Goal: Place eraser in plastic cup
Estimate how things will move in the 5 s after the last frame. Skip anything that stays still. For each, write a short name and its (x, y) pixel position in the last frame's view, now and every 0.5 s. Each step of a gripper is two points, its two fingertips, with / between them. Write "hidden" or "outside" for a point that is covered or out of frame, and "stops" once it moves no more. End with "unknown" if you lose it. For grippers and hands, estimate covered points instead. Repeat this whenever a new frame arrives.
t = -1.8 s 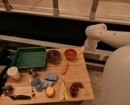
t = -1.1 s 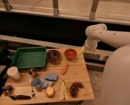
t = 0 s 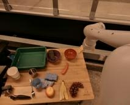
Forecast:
robot's right gripper: (80, 53)/(94, 52) (69, 49)/(82, 46) (65, 48)/(78, 44) (62, 49)/(75, 46) (51, 49)/(63, 47) (50, 49)/(61, 47) (46, 50)/(57, 47) (44, 53)/(54, 50) (45, 54)/(56, 52) (47, 54)/(57, 52) (48, 52)/(58, 51)

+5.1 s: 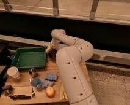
dark rectangular eraser: (53, 54) (53, 54) (53, 54) (54, 51) (54, 53) (52, 56) (50, 58) (43, 62) (36, 67) (35, 69) (31, 75)
robot's right gripper: (48, 52)/(58, 50) (49, 52)/(55, 52) (52, 52)/(53, 52) (53, 47)/(54, 47) (54, 48)/(55, 48) (51, 53)/(52, 52) (50, 53)/(51, 53) (41, 58)/(42, 58) (34, 62)/(34, 62) (33, 63)/(34, 63) (29, 69)/(29, 69)

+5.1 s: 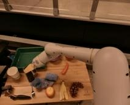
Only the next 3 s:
dark rectangular eraser: (30, 76) (33, 78) (35, 79) (35, 79) (36, 80) (34, 81) (35, 82)
robot's right gripper: (28, 70)/(29, 70) (30, 72)/(30, 72) (34, 73)/(34, 72) (34, 73)/(34, 72) (33, 74)/(35, 72) (29, 77)/(37, 71) (28, 80)/(37, 72)

